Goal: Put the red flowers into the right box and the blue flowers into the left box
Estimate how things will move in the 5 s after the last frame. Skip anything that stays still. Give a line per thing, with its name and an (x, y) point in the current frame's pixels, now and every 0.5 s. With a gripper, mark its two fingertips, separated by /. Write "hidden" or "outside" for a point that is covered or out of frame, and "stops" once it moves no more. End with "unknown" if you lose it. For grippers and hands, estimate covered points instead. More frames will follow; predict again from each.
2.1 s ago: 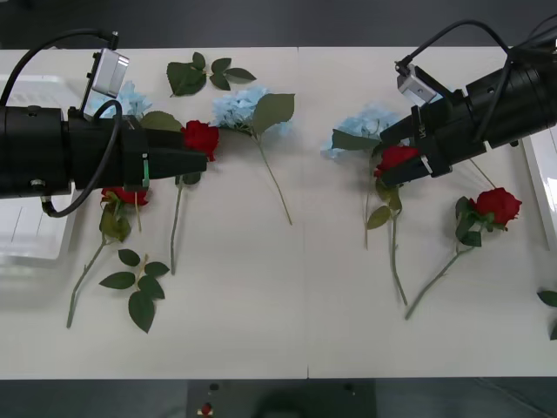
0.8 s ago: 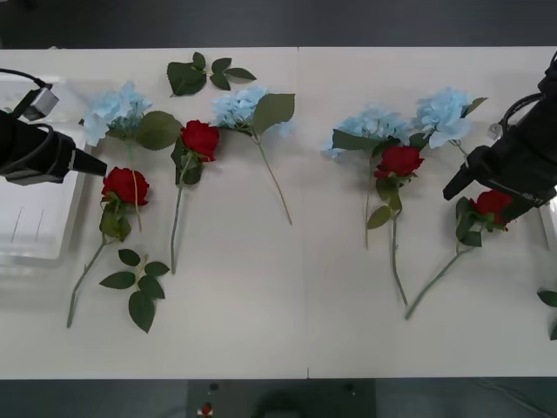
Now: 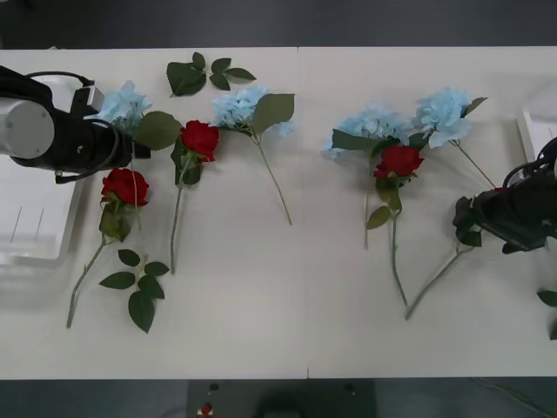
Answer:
blue hydrangea: (132, 139) (133, 140) (134, 141) (131, 128) (117, 63) (40, 70) (7, 124) (8, 157) (16, 169) stops
red rose: (472, 239) (472, 239) (471, 238) (470, 230) (486, 190) hidden hidden hidden hidden hidden hidden
left gripper: (150, 153)/(131, 152) (150, 143)/(122, 149) (159, 159)/(126, 161) (138, 151)/(131, 151) (118, 92)/(111, 92) outside outside outside outside outside (90, 203)/(67, 198)
right gripper: (506, 250)/(458, 222) (497, 248)/(450, 220) (485, 246)/(452, 227) (472, 231)/(466, 227) (490, 193)/(484, 189) outside outside outside (535, 153)/(527, 150) (494, 155)/(480, 154) (468, 160)/(445, 166)

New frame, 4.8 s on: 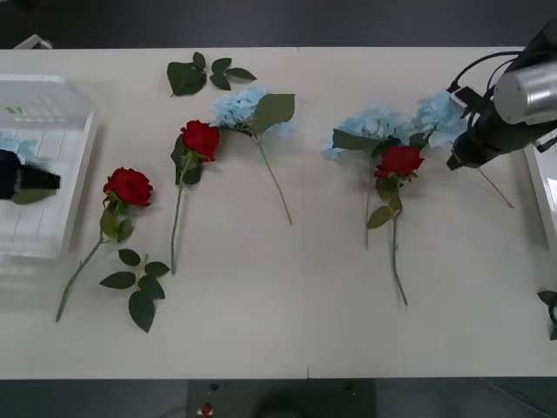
red rose: (111, 226) (111, 226) (111, 226) (111, 227) (125, 212) (138, 160) (177, 121) (247, 112) (271, 114) (294, 117) (313, 117)
blue hydrangea: (456, 136) (455, 138) (450, 142) (446, 141) (453, 87) (405, 56) (379, 75) (420, 124) (430, 137) (441, 149) (449, 159)
left gripper: (60, 182)/(42, 178) (136, 234)/(104, 228) (136, 234)/(103, 229) (127, 231)/(107, 228) (127, 214)/(121, 212) (149, 157)/(144, 158) (196, 112)/(193, 116) (264, 101)/(261, 105) (289, 104)/(285, 108) (313, 107)/(309, 111) (332, 108)/(329, 112)
right gripper: (469, 164)/(449, 165) (466, 155)/(440, 169) (459, 158)/(444, 167) (455, 158)/(448, 163) (454, 107)/(455, 111) (397, 80)/(401, 84) (368, 103)/(371, 107) (412, 150)/(416, 152) (413, 161)/(418, 157) (415, 173)/(420, 163) (407, 182)/(414, 167)

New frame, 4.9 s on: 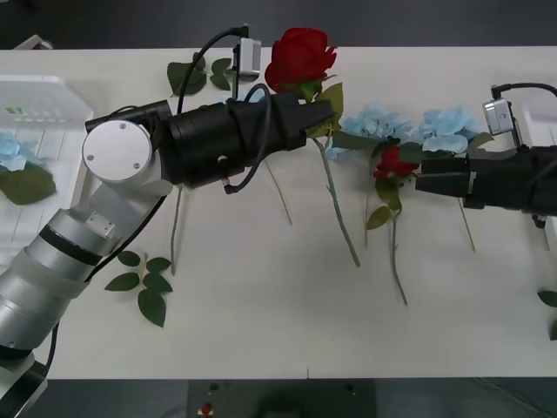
red rose: (313, 118) (311, 114) (309, 109) (308, 107) (307, 110) (329, 125) (418, 131) (520, 118) hidden hidden (553, 125)
blue hydrangea: (449, 159) (449, 159) (449, 159) (449, 159) (448, 159) (447, 159) (461, 159) (487, 159) (498, 161) stops
left gripper: (332, 109)/(329, 113) (331, 103)/(328, 108) (330, 97)/(327, 102) (331, 93)/(326, 100) (333, 92)/(324, 102) (274, 127)/(264, 131) (195, 168)/(184, 164) (180, 174)/(164, 173) (209, 172)/(181, 173) (203, 176)/(185, 175) (185, 167)/(178, 166)
right gripper: (416, 183)/(422, 167) (370, 179)/(381, 165) (325, 176)/(340, 163) (298, 171)/(314, 162) (300, 166)/(308, 165) (327, 173)/(331, 175) (423, 175)/(427, 177) (529, 163)/(533, 165) outside outside outside

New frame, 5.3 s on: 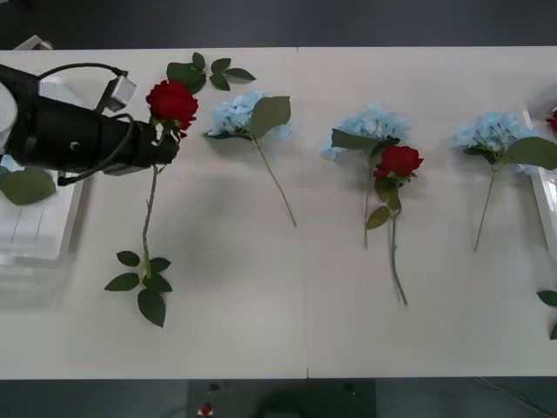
red rose: (165, 154) (196, 123) (281, 121) (315, 96) (319, 85) (329, 89) (326, 89) (322, 91) (338, 89) (349, 87) (491, 45)
small rose leaf cluster: (168, 141) (202, 115) (286, 110) (322, 84) (324, 67) (338, 74) (338, 74) (338, 74) (339, 79) (287, 148) (287, 148)
left gripper: (167, 153)/(161, 152) (209, 131)/(205, 133) (296, 130)/(292, 133) (332, 101)/(328, 104) (335, 80)/(333, 84) (349, 85)/(346, 90) (349, 85)/(346, 90) (349, 85)/(346, 90) (349, 83)/(338, 95) (296, 106)/(280, 129) (206, 140)/(192, 151)
right gripper: outside (502, 160)/(521, 161) (468, 172)/(486, 168) (466, 168)/(482, 167) (438, 193)/(454, 188) (381, 195)/(386, 183) (332, 198)/(341, 187) (296, 179)/(307, 176) (300, 177)/(304, 178) (309, 172)/(313, 174) outside

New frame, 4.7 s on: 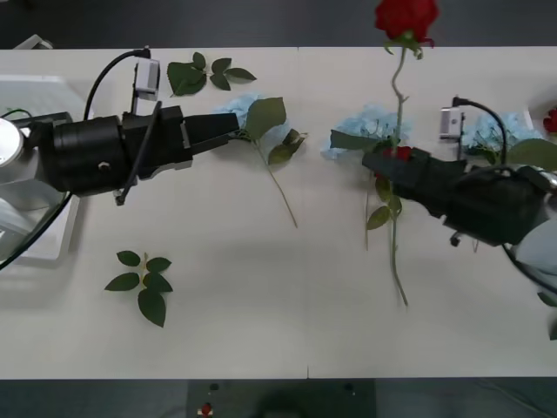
red rose: (402, 83) (551, 19) hidden hidden hidden hidden hidden hidden hidden hidden hidden
blue hydrangea: (254, 139) (254, 139) (254, 139) (254, 139) (254, 139) (254, 139) (248, 143) (243, 140) (141, 95) (39, 50) hidden
left gripper: (237, 121)/(230, 138) (185, 152)/(166, 160) (250, 138)/(229, 142) (277, 147)/(246, 150) (279, 153)/(248, 154) (269, 156)/(245, 156) (258, 158)/(248, 157) (248, 155)/(241, 154) (136, 119)/(129, 119) (27, 84)/(20, 84) outside
right gripper: (364, 159)/(368, 161) outside outside outside outside (519, 166)/(535, 164) (497, 171)/(516, 168) (471, 184)/(499, 181) (460, 185)/(494, 183) (454, 182)/(492, 182) (470, 182)/(484, 182)

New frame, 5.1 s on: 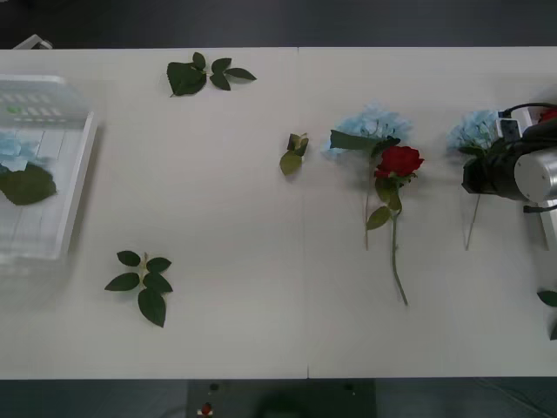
blue hydrangea: (489, 159) (466, 139) (419, 80) (372, 34) (325, 39) (277, 45) (248, 47) (245, 46) (242, 45) (63, 63) hidden
left gripper: outside outside outside (56, 139)/(38, 140) (139, 136)/(120, 133) (222, 132)/(202, 126) (269, 128)/(250, 121) (260, 123)/(249, 122) (252, 118)/(247, 122) (89, 133)/(85, 137) outside
right gripper: (474, 182)/(481, 183) (460, 159)/(467, 161) (396, 97)/(402, 101) (337, 50)/(341, 55) (295, 60)/(299, 65) (253, 70)/(257, 76) (227, 77)/(233, 82) (226, 79)/(235, 84) (225, 80)/(238, 85) (295, 130)/(321, 108) (400, 177)/(428, 167)

